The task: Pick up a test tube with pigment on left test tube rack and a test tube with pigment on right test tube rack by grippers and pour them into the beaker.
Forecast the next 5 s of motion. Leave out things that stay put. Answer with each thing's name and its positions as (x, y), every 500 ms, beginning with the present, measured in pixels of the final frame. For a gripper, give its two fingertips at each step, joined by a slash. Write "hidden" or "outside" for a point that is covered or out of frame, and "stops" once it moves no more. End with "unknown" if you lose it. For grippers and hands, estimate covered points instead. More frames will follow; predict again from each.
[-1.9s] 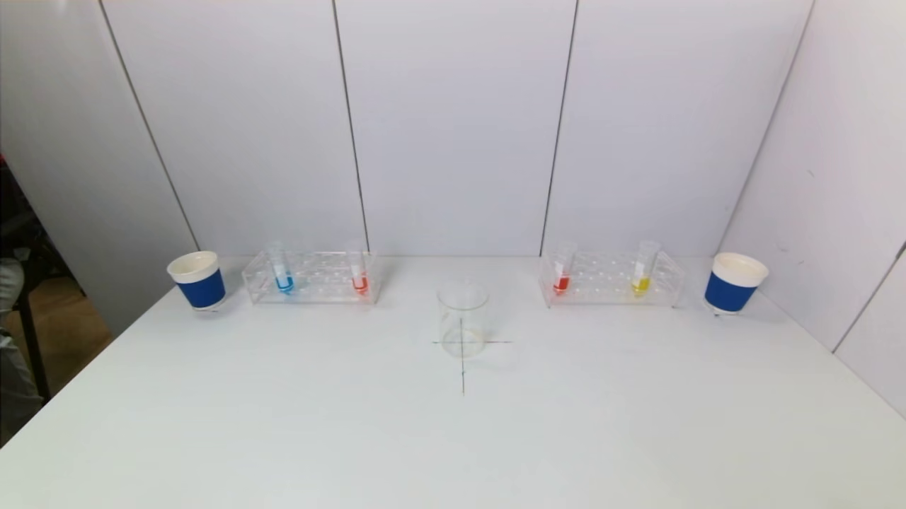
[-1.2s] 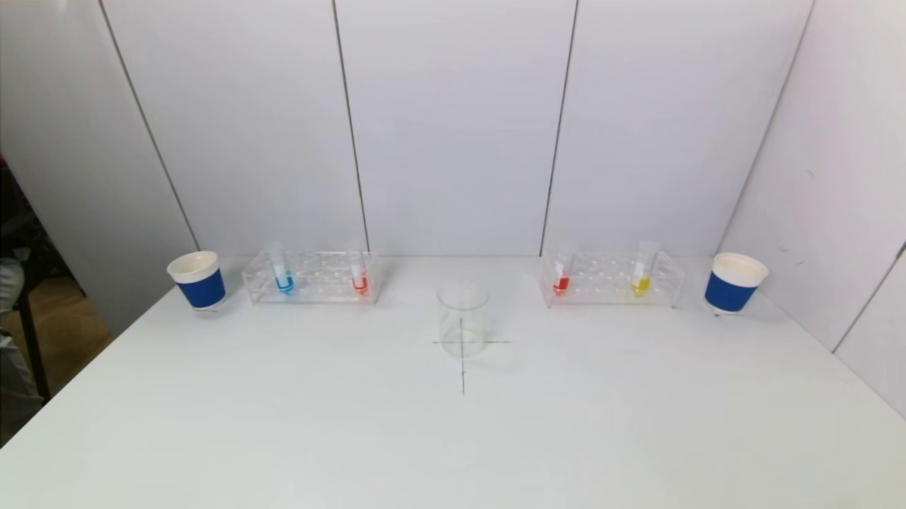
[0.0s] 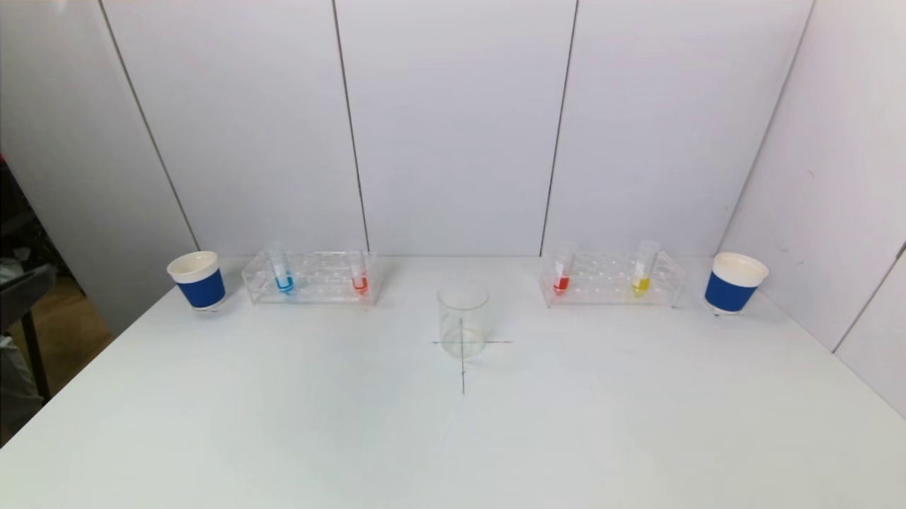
robot's left gripper: outside/(37, 260) (109, 197)/(198, 205) (197, 221)/(269, 226) (254, 235)/(317, 241) (288, 253)/(346, 257) (311, 258)/(365, 262) (319, 252)/(372, 255) (321, 251)/(373, 253) (325, 244)/(377, 247) stops

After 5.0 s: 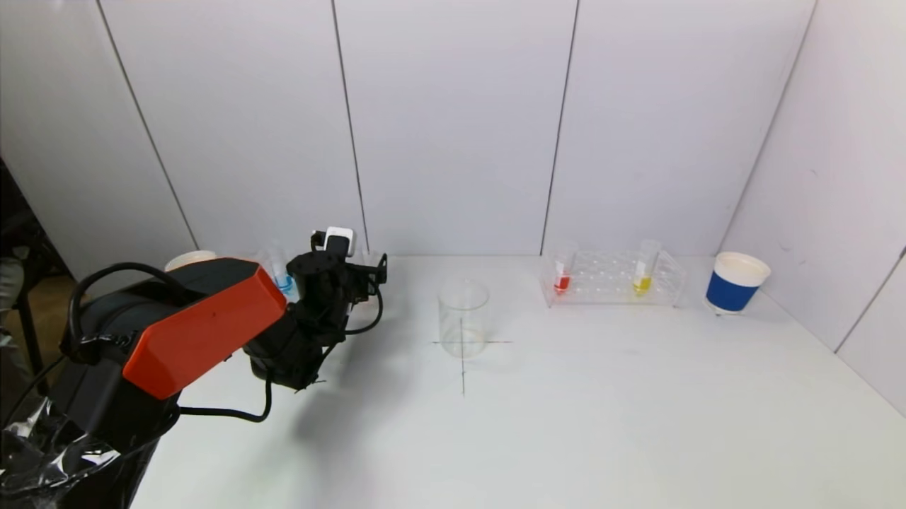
test tube with orange-red pigment: (358, 271) (358, 271) (358, 271) (358, 271) (358, 271) (358, 271) (358, 271) (358, 271) (359, 267) (357, 256) (354, 232)
robot's left gripper: (329, 246)/(380, 250) (332, 249)/(382, 253) (331, 248)/(382, 253) (330, 244)/(380, 248) (329, 245)/(380, 248) (329, 246)/(380, 249) (331, 245)/(378, 248) (348, 246)/(361, 247) (348, 245)/(360, 246) (346, 239)/(359, 239) (341, 211)/(354, 212)

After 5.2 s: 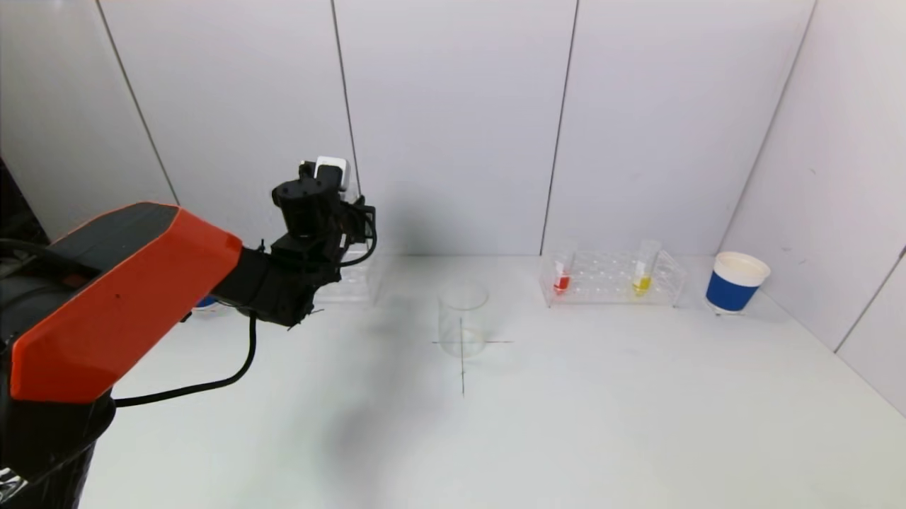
test tube with orange-red pigment: (353, 215) (353, 162) (379, 145) (407, 161) (420, 188) (425, 204) (430, 216) (436, 230) (441, 235) (448, 238) (450, 239)
robot's left gripper: (341, 191)/(355, 192) (341, 132)/(356, 134) (376, 113)/(390, 116) (410, 126)/(423, 130) (432, 157)/(441, 165) (441, 175)/(447, 186) (446, 191)/(450, 204) (452, 212)/(454, 226) (456, 216)/(456, 230) (460, 224)/(460, 239) (462, 222)/(461, 237)

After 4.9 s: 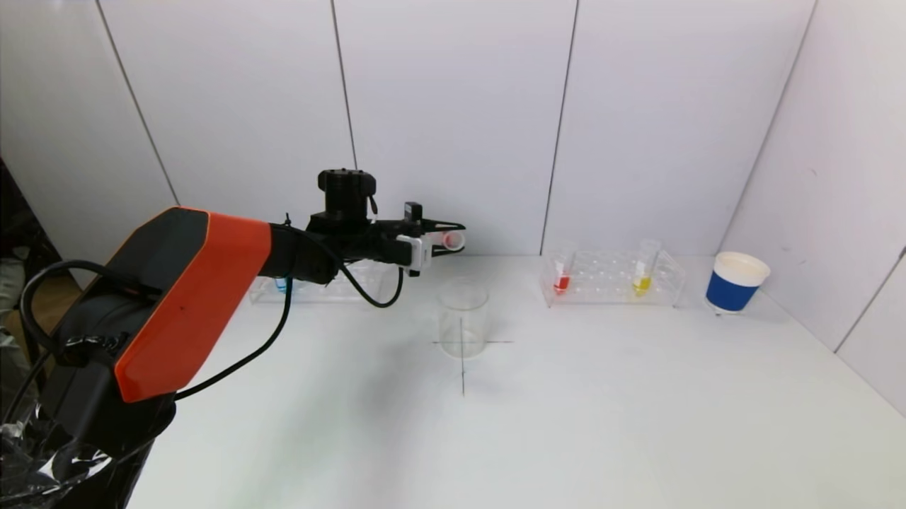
test tube with orange-red pigment: (450, 239) (449, 243) (451, 246) (450, 243) (449, 240) (447, 237) (446, 235) (446, 235) (446, 233) (440, 212) (398, 170)
robot's left gripper: (461, 223)/(461, 237) (463, 226)/(461, 240) (465, 228)/(463, 241) (466, 231)/(464, 244) (466, 230)/(463, 242) (466, 228)/(462, 240) (465, 227)/(462, 238) (466, 226)/(462, 237) (465, 225)/(461, 235) (460, 199)/(458, 213) (411, 150)/(414, 164)

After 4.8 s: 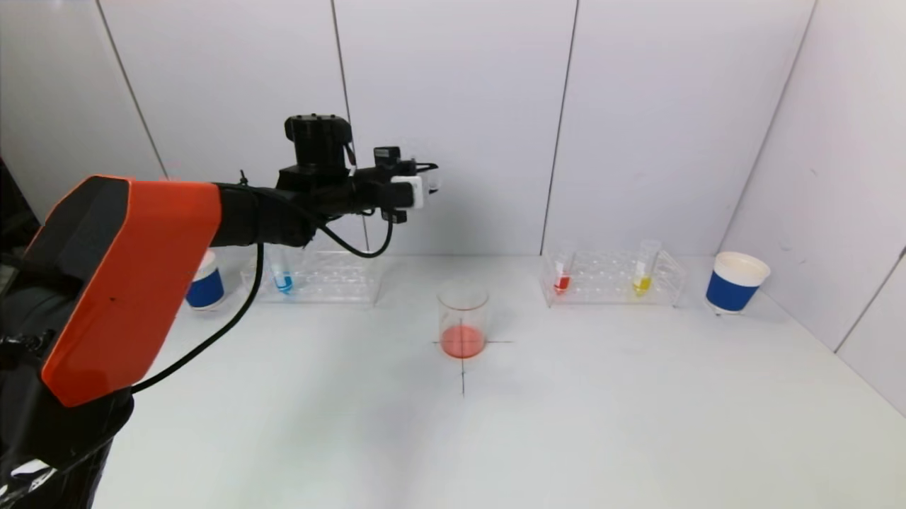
test tube with orange-red pigment: (426, 180) (356, 156) (249, 147) (157, 159) (108, 192) (127, 217) (144, 230) (163, 232) (177, 238) (185, 250) (188, 255)
robot's left gripper: (435, 162)/(437, 177) (370, 130)/(376, 144) (270, 100)/(283, 109) (146, 137)/(162, 137) (89, 168)/(107, 167) (112, 192)/(129, 191) (139, 206)/(153, 206) (162, 205)/(176, 204) (171, 211)/(184, 211) (178, 227)/(191, 226) (182, 231)/(195, 231)

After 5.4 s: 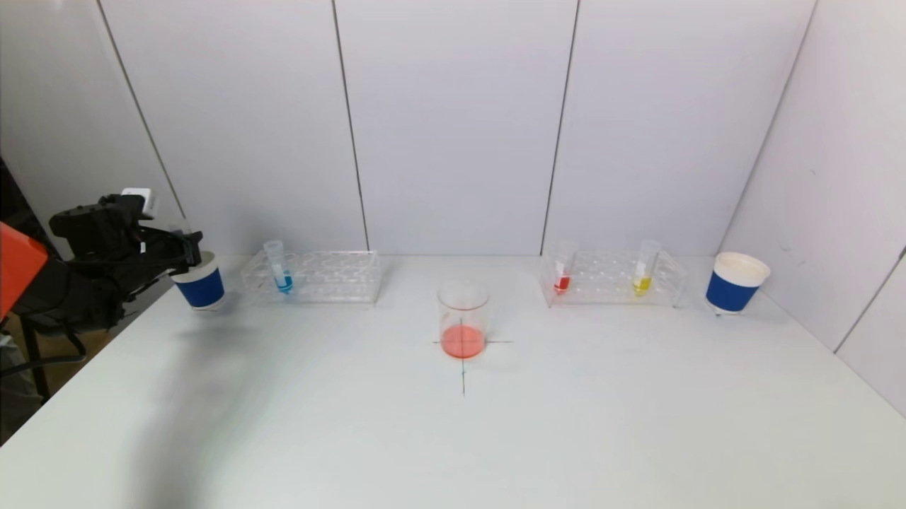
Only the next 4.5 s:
test tube with orange-red pigment: (188, 253) (199, 272) stops
robot's left gripper: (180, 229)/(194, 229) (172, 226)/(198, 225) (155, 224)/(210, 223) (139, 197)/(203, 200) (120, 211)/(202, 225) outside/(88, 336) outside outside outside outside

